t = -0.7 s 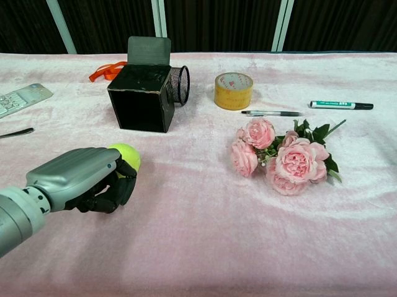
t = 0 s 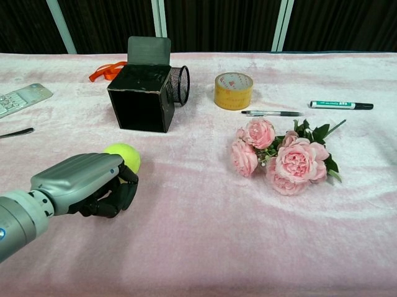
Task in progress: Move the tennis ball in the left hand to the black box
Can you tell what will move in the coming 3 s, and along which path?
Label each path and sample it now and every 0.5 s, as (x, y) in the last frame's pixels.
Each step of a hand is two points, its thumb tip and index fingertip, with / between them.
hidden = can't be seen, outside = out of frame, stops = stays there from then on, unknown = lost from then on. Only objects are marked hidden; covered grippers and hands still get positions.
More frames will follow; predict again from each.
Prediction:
yellow tennis ball: (121, 161) (121, 161) (125, 151) (132, 128) (139, 109) (142, 103) (142, 105)
left robot hand: (124, 188)/(124, 208) (123, 189)/(123, 209) (126, 178)/(126, 197) (134, 149)/(135, 167) (144, 129)/(145, 146) (154, 126)/(153, 143) (152, 134)/(150, 151)

